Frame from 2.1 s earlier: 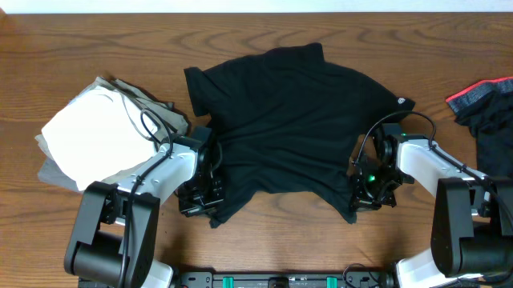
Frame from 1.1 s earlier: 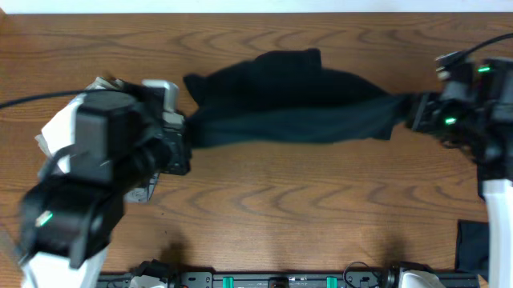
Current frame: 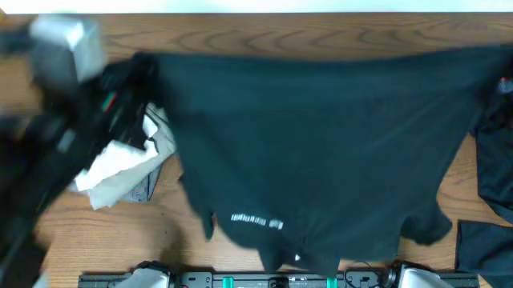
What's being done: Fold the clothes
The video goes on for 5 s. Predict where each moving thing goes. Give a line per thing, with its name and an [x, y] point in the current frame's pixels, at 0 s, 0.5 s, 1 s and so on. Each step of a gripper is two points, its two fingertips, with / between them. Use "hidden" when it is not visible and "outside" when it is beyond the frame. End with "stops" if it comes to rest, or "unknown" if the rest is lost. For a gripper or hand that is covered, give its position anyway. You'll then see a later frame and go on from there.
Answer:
black T-shirt: [321, 148] [341, 36] [320, 29] [317, 97] [310, 106] [277, 170] [277, 169] [317, 75] [301, 28] [270, 92] [266, 121]
robot's left gripper: [149, 49]/[151, 49] outside [208, 42]/[210, 42] [216, 76]/[216, 76] [208, 73]/[209, 74] [117, 120]/[118, 120] [128, 139]/[129, 139] outside [158, 43]/[160, 43] [183, 147]/[184, 147] [190, 212]/[194, 212]
robot's right gripper: outside outside [476, 43]/[476, 43] [428, 107]/[428, 107] [431, 79]/[431, 79] [469, 111]/[469, 111] [461, 137]/[461, 137] outside [439, 46]/[439, 46] [391, 131]/[391, 131] [383, 163]/[391, 165]

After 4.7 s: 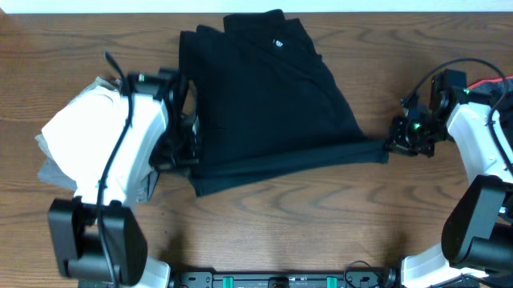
black T-shirt: [269, 108] [265, 130] [265, 130] [265, 130] [313, 128] [328, 128] [331, 129] [341, 131] [346, 132] stops
robot's left gripper: [188, 176]/[189, 176] [185, 214]/[200, 212] [191, 152]/[206, 151] [194, 145]/[209, 143] [193, 144]/[210, 143] [194, 122]/[215, 121] [197, 121]/[217, 119] [197, 116]/[218, 115] [205, 109]/[226, 108] [220, 111]/[228, 110] [213, 138]/[214, 138]
robot's right gripper: [386, 149]/[387, 149] [380, 157]/[391, 160] [343, 100]/[355, 101] [334, 133]/[334, 133] [394, 121]/[394, 121] [396, 96]/[414, 102] [363, 175]/[364, 176] [414, 181]/[417, 183] [420, 142]/[434, 150] [409, 134]/[424, 142] [398, 134]/[412, 141]

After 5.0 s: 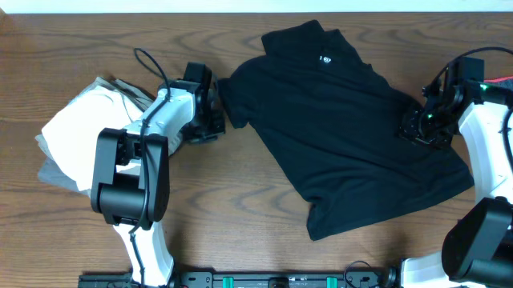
black T-shirt: [346, 132] [346, 132] [346, 132] [328, 140] [314, 146] [323, 141] [325, 140] [325, 140] [312, 139] [305, 138] [305, 138]
robot's left gripper: [213, 138]/[214, 138] [216, 120]/[237, 116] [232, 126]/[233, 125] [195, 157]/[196, 157] [183, 159]/[193, 156] [186, 146]/[204, 141] [225, 77]/[226, 77] [233, 98]/[233, 98] [208, 93]/[209, 93] [198, 94]/[213, 91] [183, 76]/[207, 71]
robot's right gripper: [398, 134]/[412, 141] [387, 138]/[405, 146] [387, 140]/[404, 147] [384, 153]/[395, 158] [392, 160]/[393, 161] [406, 129]/[418, 136] [405, 100]/[420, 108] [365, 152]/[380, 158] [380, 196]/[380, 196] [433, 191]/[433, 191] [436, 120]/[436, 120]

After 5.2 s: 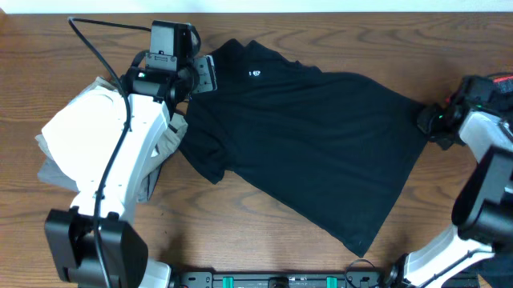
black T-shirt: [305, 138] [306, 128] [317, 120] [317, 120] [317, 120] [317, 120] [323, 123] [334, 129] [339, 131] stops
robot's left gripper: [185, 75]/[210, 70] [192, 80]/[218, 76] [192, 80]/[219, 76] [192, 83]/[219, 80] [187, 106]/[216, 104] [186, 105]/[217, 104] [186, 105]/[217, 105] [188, 128]/[219, 128] [208, 178]/[233, 175] [225, 184]/[238, 182] [227, 193]/[228, 193]
robot's right gripper: [422, 127]/[422, 127] [424, 93]/[424, 93] [436, 61]/[439, 67] [434, 82]/[440, 87] [396, 104]/[413, 108] [384, 182]/[384, 182] [408, 201]/[408, 201] [411, 191]/[420, 200] [419, 166]/[430, 178] [419, 166]/[430, 178] [418, 170]/[429, 183]

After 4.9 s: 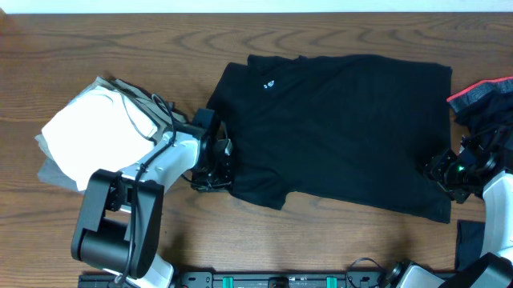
robot's left gripper: [229, 191]/[230, 191] [224, 188]/[225, 188] [225, 186]/[225, 186] [225, 185]/[226, 185] [225, 184]/[226, 184] [225, 183]/[226, 183] [221, 179]/[222, 179] [221, 179]/[222, 178] [221, 179]/[222, 179] [218, 188]/[219, 188] [219, 175]/[220, 174]
robot's right gripper: [418, 168]/[429, 180] [419, 186]/[435, 203] [440, 212]/[450, 230] [436, 218]/[442, 229] [441, 221]/[441, 221] [454, 203]/[454, 203] [447, 202]/[456, 218] [425, 215]/[432, 230] [430, 222]/[430, 222] [448, 213]/[448, 213] [458, 203]/[458, 203]

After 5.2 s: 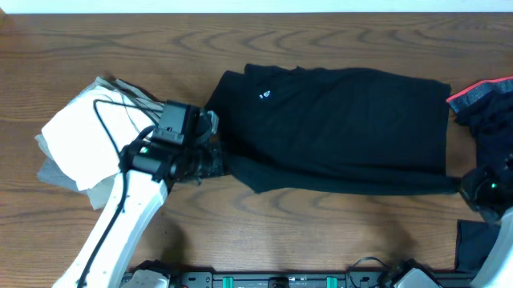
robot's left gripper: [225, 161]/[226, 160] [238, 115]/[239, 115] [241, 101]/[242, 102] [237, 104]/[238, 104] [211, 113]/[245, 113] [200, 67]/[240, 70] [243, 76]/[266, 79] [259, 79]/[274, 83] [261, 85]/[262, 85] [264, 54]/[265, 54] [264, 44]/[265, 45]
robot's right gripper: [461, 186]/[461, 186] [445, 157]/[445, 157] [448, 154]/[448, 154] [450, 154]/[450, 155] [444, 151]/[453, 165] [454, 118]/[468, 132] [429, 103]/[444, 116] [419, 110]/[433, 121] [419, 109]/[433, 120] [433, 81]/[444, 90] [439, 74]/[451, 84]

